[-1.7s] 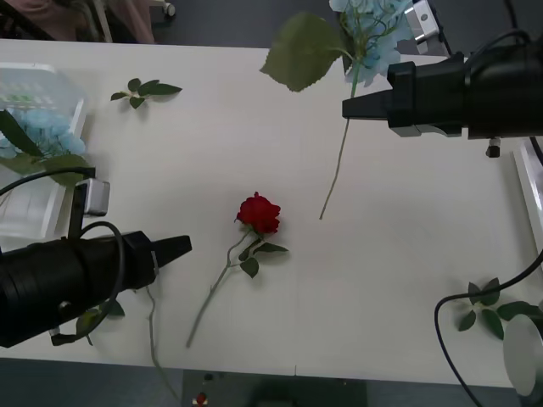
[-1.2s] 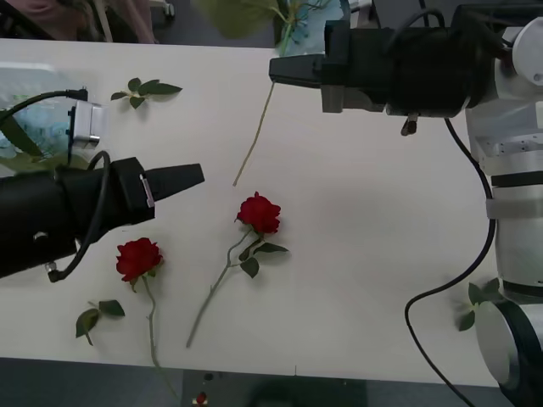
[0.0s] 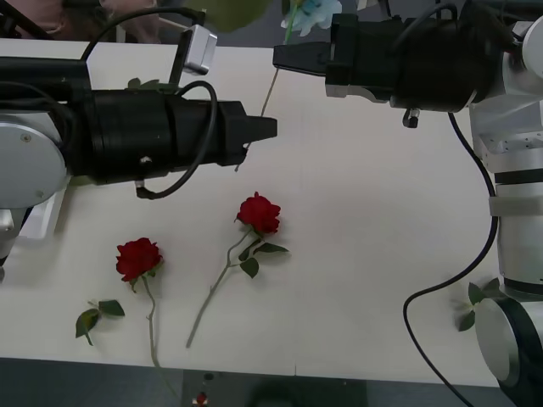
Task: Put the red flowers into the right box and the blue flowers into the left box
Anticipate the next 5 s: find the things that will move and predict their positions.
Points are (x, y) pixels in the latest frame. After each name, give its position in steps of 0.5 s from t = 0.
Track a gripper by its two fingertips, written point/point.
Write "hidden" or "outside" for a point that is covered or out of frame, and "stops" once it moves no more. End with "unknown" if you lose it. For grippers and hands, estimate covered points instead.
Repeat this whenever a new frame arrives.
blue hydrangea flower: (280, 30) (187, 41) (95, 52) (3, 64) hidden hidden hidden (17, 106) stops
left gripper: (277, 127)/(275, 130) (194, 121)/(192, 124) (111, 115)/(110, 118) (29, 109)/(27, 112) outside outside outside outside outside (137, 245)/(136, 248) (141, 272)/(134, 269)
right gripper: (274, 55)/(274, 59) (272, 52)/(277, 63) (271, 49)/(281, 66) (269, 46)/(284, 70) (350, 71)/(346, 89) (405, 88)/(391, 107) (423, 91)/(413, 123) (442, 94)/(434, 139) (445, 95)/(439, 142) stops

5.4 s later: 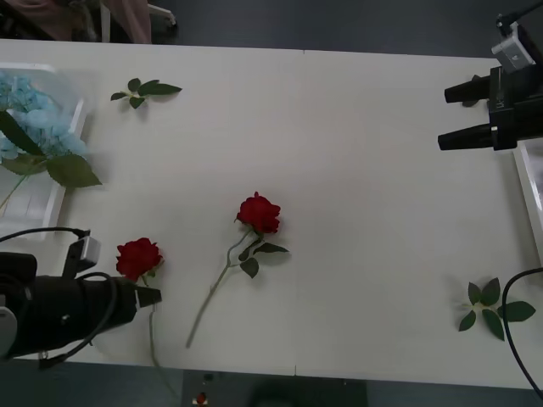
red rose with bare stem: (148, 298) (148, 298) (148, 298) (148, 298) (146, 299) (145, 293) (168, 250) (227, 164) (285, 78) (327, 48) (365, 32)
left gripper: (160, 296)/(146, 289) (175, 301)/(146, 293) (177, 297)/(143, 291) (173, 293)/(142, 289) (157, 292)/(146, 289) (153, 284)/(148, 283) (177, 243)/(173, 242) (240, 163)/(235, 163) (302, 82)/(298, 84) (345, 51)/(342, 54) (384, 31)/(381, 35)
right gripper: (445, 95)/(439, 142) (445, 95)/(439, 142) (445, 95)/(439, 142) (445, 95)/(439, 142) (445, 95)/(439, 142) (445, 95)/(439, 142) (444, 98)/(439, 143) (441, 105)/(439, 146) (438, 113)/(439, 148) (404, 114)/(406, 139) (361, 113)/(364, 127)

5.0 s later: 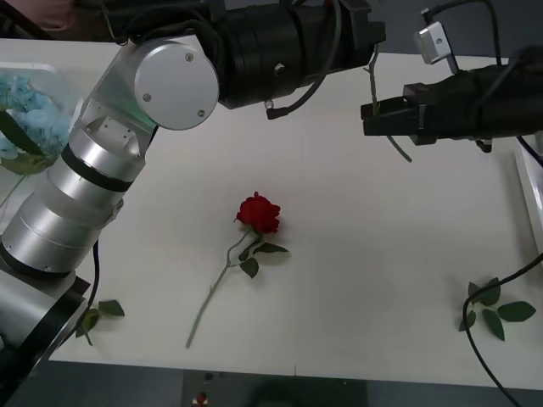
red rose with bare stem: (365, 32) (365, 32) (363, 41) (421, 46) (479, 52) (513, 55) hidden hidden hidden hidden hidden
left gripper: (384, 31)/(381, 35) (384, 31)/(381, 35) (384, 31)/(381, 35) (396, 25)/(378, 34) (408, 19)/(375, 34) (389, 51)/(349, 64) (324, 141)/(287, 140) (258, 230)/(226, 216) (244, 249)/(222, 237) (242, 249)/(233, 243) (248, 240)/(243, 237)
right gripper: (361, 113)/(364, 127) (350, 110)/(350, 117) (351, 110)/(352, 113) (407, 109)/(409, 112) (463, 108)/(466, 111) (497, 107)/(500, 110) outside outside outside outside outside

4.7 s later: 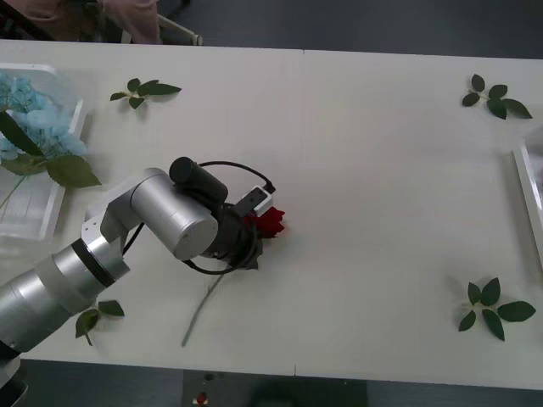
red rose with leaves: (240, 254) (251, 238) (322, 133) (377, 83) (412, 51) (414, 49) (413, 50) (413, 53) (461, 58) hidden hidden
left gripper: (242, 249)/(237, 246) (252, 234)/(247, 231) (326, 126)/(321, 125) (384, 72)/(380, 72) (421, 37)/(417, 39) (424, 35)/(420, 37) (433, 32)/(418, 38) (455, 26)/(411, 40) (459, 27)/(405, 44) (370, 102)/(331, 103) (267, 189)/(238, 158)
right gripper: outside outside outside outside (434, 100)/(454, 91) (400, 96)/(411, 88) (394, 95)/(399, 92) (396, 95)/(398, 92) (444, 95)/(446, 92) outside outside

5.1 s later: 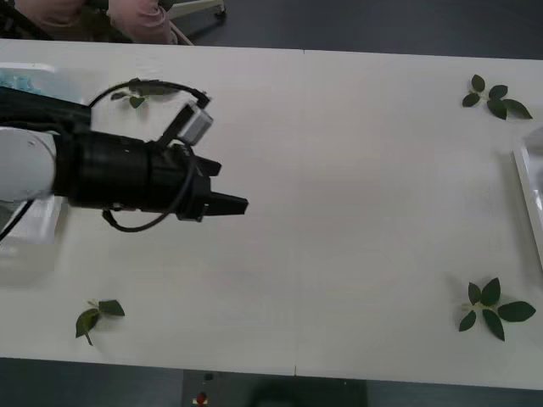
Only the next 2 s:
left gripper: (247, 206)/(220, 169) (247, 192)/(220, 151) (248, 185)/(221, 140) stops

